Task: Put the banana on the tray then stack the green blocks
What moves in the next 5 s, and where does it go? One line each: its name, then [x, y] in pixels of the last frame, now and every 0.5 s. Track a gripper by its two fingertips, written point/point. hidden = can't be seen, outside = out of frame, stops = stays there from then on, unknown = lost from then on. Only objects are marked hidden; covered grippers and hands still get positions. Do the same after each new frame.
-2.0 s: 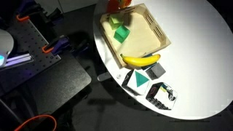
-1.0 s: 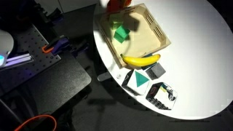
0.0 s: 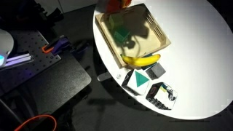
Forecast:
gripper: outside [162, 15]/outside [169, 34]/[154, 13] [175, 47]/[161, 25] [179, 56]/[165, 34] [177, 63]/[165, 42] [172, 73]/[161, 52] [168, 82]/[157, 61] [164, 86]/[153, 65] [162, 88]/[152, 67] [163, 88]/[152, 68]

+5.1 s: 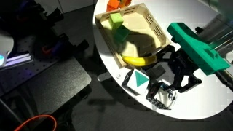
yellow banana: [141, 61] [141, 61] [141, 61] [141, 61] [140, 60] [140, 59] [139, 59] [138, 56] [137, 54] stops
gripper: [164, 89]/[153, 68] [164, 89]/[153, 69] [166, 88]/[155, 69] [167, 87]/[156, 68] [163, 85]/[153, 67] [165, 79]/[153, 62] [167, 76]/[155, 59] [167, 74]/[155, 58] [165, 69]/[153, 53] [167, 66]/[154, 51] [170, 65]/[156, 50]

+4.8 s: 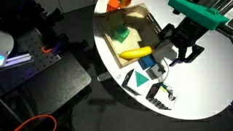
gripper: [169, 65]/[156, 50] [168, 65]/[155, 50] [162, 68]/[150, 53] [160, 59]/[148, 46] [161, 50]/[150, 38] [161, 41]/[149, 30] [152, 36]/[141, 24] [143, 35]/[133, 23] [140, 31]/[129, 19] [136, 33]/[124, 20] [133, 36]/[120, 25]

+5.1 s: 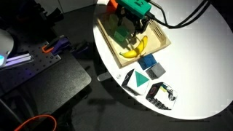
dark green block: [122, 34] [122, 34] [124, 37] [126, 35] [127, 29] [129, 20] [129, 14] [126, 11] [122, 12] [120, 12] [120, 12]
gripper: [133, 36]/[119, 26] [131, 37]/[118, 28] [130, 38]/[122, 32] [132, 36]/[124, 30] [131, 29]/[124, 23] [134, 21]/[127, 15] [135, 13]/[127, 7] [130, 11]/[123, 5] [126, 11]/[119, 6] [125, 12]/[118, 7] [129, 11]/[116, 2]

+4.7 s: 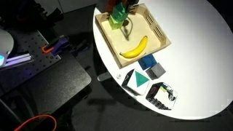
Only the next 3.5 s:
gripper: [126, 12]/[118, 5] [129, 11]/[116, 2] [133, 7]/outside [135, 7]/outside [127, 6]/outside outside outside outside

